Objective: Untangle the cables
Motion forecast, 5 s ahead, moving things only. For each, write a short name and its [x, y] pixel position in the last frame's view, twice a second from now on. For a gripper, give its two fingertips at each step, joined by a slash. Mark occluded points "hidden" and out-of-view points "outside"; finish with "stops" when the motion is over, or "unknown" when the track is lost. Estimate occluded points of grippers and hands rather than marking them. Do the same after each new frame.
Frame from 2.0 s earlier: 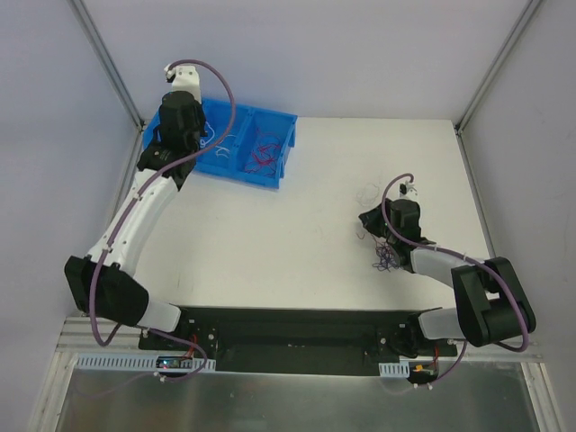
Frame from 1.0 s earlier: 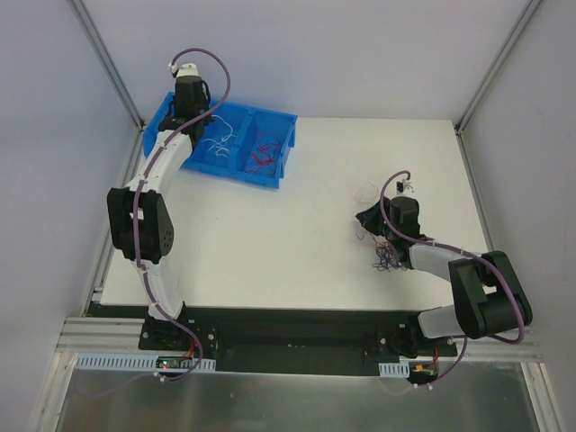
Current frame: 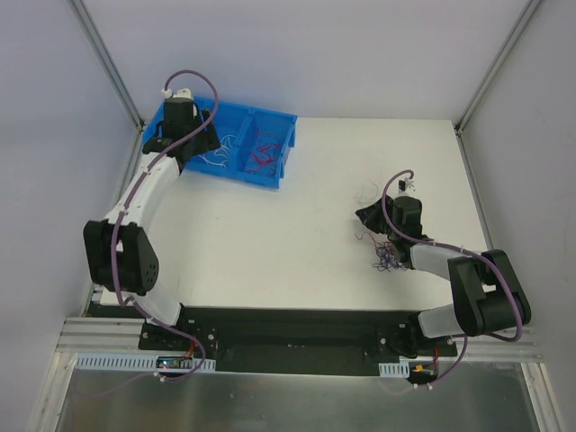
white cable: [366, 197] [365, 197] [364, 196] [364, 196] [364, 196] [364, 196] [363, 196] [362, 195] [298, 227] [276, 249] [295, 254]
red cable: [378, 241] [378, 241] [378, 241] [378, 241] [378, 241] [378, 241] [378, 241] [378, 241] [363, 244] [362, 246] [369, 247]
robot's left gripper: [195, 146]/[216, 141] [219, 118]/[236, 110] [204, 156]/[219, 148] [191, 184]/[197, 171] [193, 171]/[195, 166] [192, 162]/[192, 162] [212, 129]/[215, 127] [203, 150]/[216, 139] [233, 210]/[244, 202] [259, 224]/[275, 222] [258, 243]/[279, 245]
robot's right gripper: [358, 211]/[358, 211] [357, 211]/[357, 211] [355, 212]/[355, 212] [354, 213]/[354, 213] [354, 213]/[354, 213] [353, 214]/[353, 214] [353, 213]/[353, 213] [351, 212]/[351, 212] [285, 221]/[285, 221] [295, 228]/[309, 225] [340, 226]/[354, 229]

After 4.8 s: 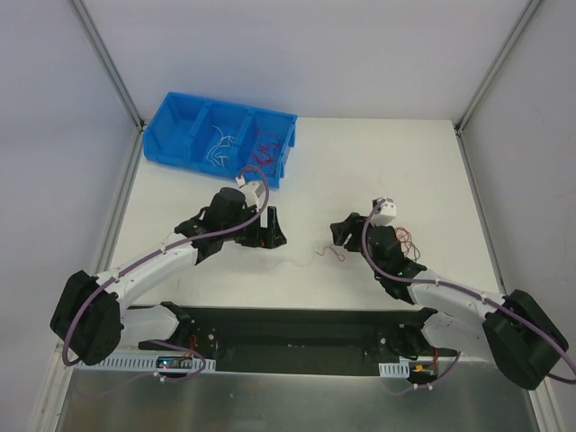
white cable: [292, 254] [299, 255] [304, 257] [308, 260] [312, 263] [301, 255] [288, 248] [260, 249] [148, 193] [152, 157] [197, 145]
red cable: [369, 247] [369, 247] [374, 247] [374, 248] [374, 248] [374, 246] [373, 243] [363, 243] [366, 260] stops
robot's left gripper: [262, 236]/[285, 239] [252, 253]/[278, 255] [266, 252]/[270, 253] [247, 218]/[253, 220] [267, 250]/[286, 249] [285, 261]/[287, 261] [238, 213]/[239, 213] [182, 190]/[183, 190] [122, 177]/[123, 177] [165, 162]/[166, 162] [174, 118]/[175, 118]
robot's right gripper: [333, 225]/[349, 227] [340, 233]/[353, 238] [345, 236]/[347, 237] [351, 236]/[351, 236] [350, 236]/[350, 236] [350, 235]/[350, 235] [357, 236]/[357, 236] [365, 238]/[365, 238] stops

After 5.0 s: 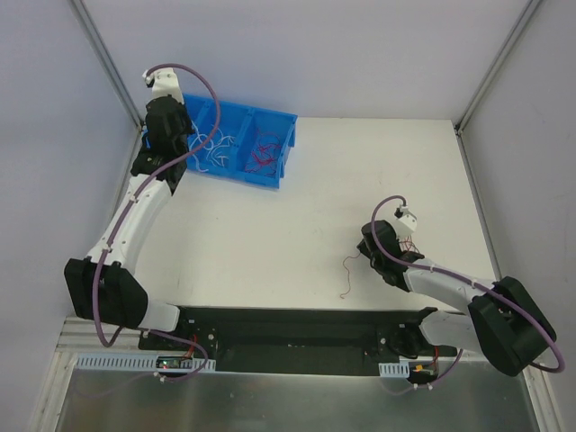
white cable: [200, 144] [215, 134] [225, 140] [222, 145] stops
red cable: [365, 262] [365, 262] [365, 262] [364, 260] [344, 257] [314, 268] [315, 266] [316, 266] [289, 229] [230, 218] [223, 197]
red cable: [405, 247] [405, 247] [405, 247] [401, 242] [392, 239] [349, 252] [336, 242] [337, 238] [342, 246] [299, 252] [294, 224]
dark purple cable: [398, 255] [398, 255] [398, 255] hidden [383, 253] [356, 257] [355, 257] [352, 251] [363, 246] [369, 252] [388, 242]
robot's left gripper: [173, 113]/[174, 113] [193, 96]/[194, 96] [218, 125]/[219, 125] [213, 140]/[228, 137] [216, 152]/[236, 147] [249, 217]/[266, 216] [301, 244]/[315, 249] [303, 253]/[304, 254] [244, 204]/[245, 205] [170, 184]/[171, 184] [129, 155]/[130, 155]
robot's right gripper: [365, 239]/[365, 239] [365, 239]/[365, 239] [365, 240]/[365, 240] [359, 238]/[359, 238] [310, 236]/[310, 236] [311, 230]/[333, 230] [344, 257]/[367, 262] [345, 255]/[359, 259] [371, 259]/[371, 260] [382, 263]/[383, 264] [416, 249]/[416, 249]

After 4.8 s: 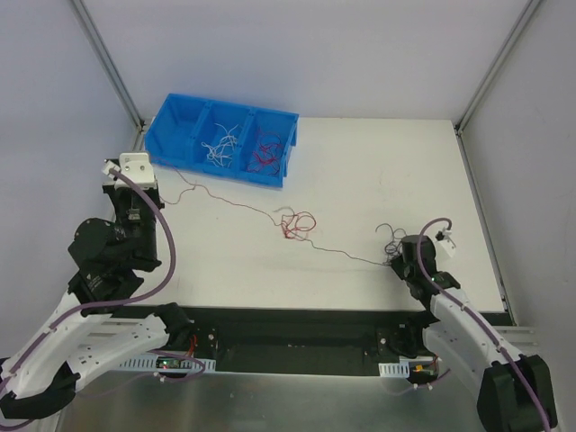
red cable: [220, 200] [228, 192] [228, 195] [231, 206] [250, 227] [250, 204] [255, 170] [262, 153] stops
red cable: [298, 225] [287, 222] [256, 218] [240, 218] [305, 232] [304, 232] [305, 231] [304, 230] [303, 230] [297, 236] [287, 243]
dark purple cable: [378, 247] [408, 234] [416, 231] [420, 229] [428, 224] stops
robot's left gripper: [136, 159]/[137, 159] [142, 151]/[143, 151] [152, 148]/[153, 148] [209, 167]/[210, 168] [241, 193]/[241, 193] [238, 179]/[239, 179] [238, 117]/[239, 117] [252, 119]/[252, 119] [255, 139]/[267, 139] [247, 131]/[270, 128] [267, 240]/[287, 240]
robot's right gripper: [396, 259]/[396, 259] [441, 241]/[441, 241] [419, 229]/[427, 235] [394, 218]/[423, 226] [320, 234]/[337, 233] [305, 230]/[314, 230] [311, 230]/[311, 230] [313, 228]/[313, 228] [311, 230]/[311, 230] [306, 233]/[306, 233] [292, 238]/[292, 238]

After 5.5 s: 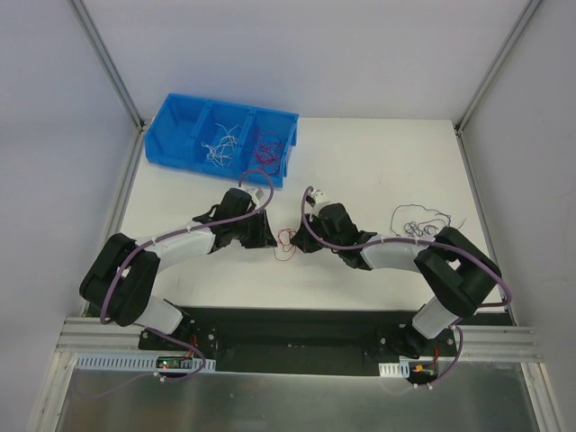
red cable: [285, 244] [282, 243] [280, 242] [281, 239] [289, 231] [302, 217] [306, 217] [307, 219] [306, 220] [304, 219] [301, 222]
robot's left gripper: [272, 243]/[277, 243] [269, 235]/[270, 235] [269, 232]/[269, 232] [270, 229]/[271, 229] [267, 219]/[267, 219] [246, 190]/[246, 191] [272, 217]/[289, 219] [297, 220]/[310, 220] [307, 218]/[311, 218] [305, 217]/[305, 217] [299, 224]/[300, 224]
robot's right gripper: [292, 240]/[292, 240] [301, 233]/[311, 232] [292, 238]/[305, 236] [285, 242]/[295, 241] [300, 234]/[300, 234] [322, 222]/[330, 222] [320, 209]/[336, 212] [318, 215]/[324, 216] [316, 217]/[322, 219] [315, 219]/[327, 221] [318, 221]/[331, 222]

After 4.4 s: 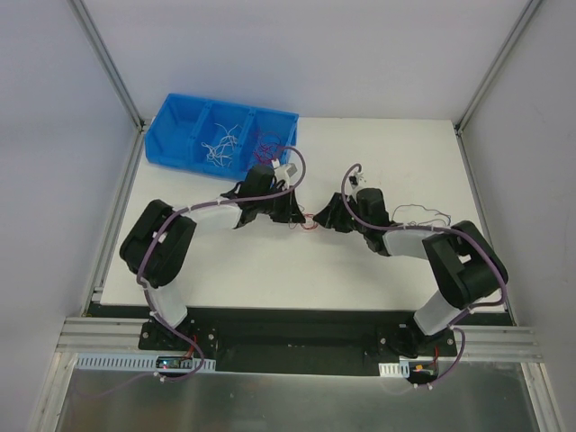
red cable: [304, 219] [302, 222] [300, 224] [298, 216] [289, 205] [267, 166] [264, 152] stops
dark purple cable: [426, 224] [426, 224] [426, 224] [426, 224] [426, 224] [426, 224] [426, 224] [426, 224] [426, 224] [420, 226] [404, 226]
robot's left gripper: [305, 219]/[306, 220] [300, 222]/[301, 222] [298, 226]/[299, 226] [296, 224]/[296, 225] [285, 217]/[285, 217] [259, 156]/[259, 156] [256, 121]/[257, 121] [276, 150]/[276, 149] [257, 146]/[280, 141] [264, 192]/[284, 192] [264, 215]/[279, 223]
robot's right gripper: [315, 217]/[325, 219] [318, 222]/[332, 223] [303, 226]/[311, 226] [312, 225]/[319, 225] [324, 219]/[339, 222] [325, 225]/[344, 229] [322, 223]/[342, 227] [319, 222]/[338, 225] [319, 221]/[338, 225] [389, 214]/[408, 228] [409, 233]/[423, 242]

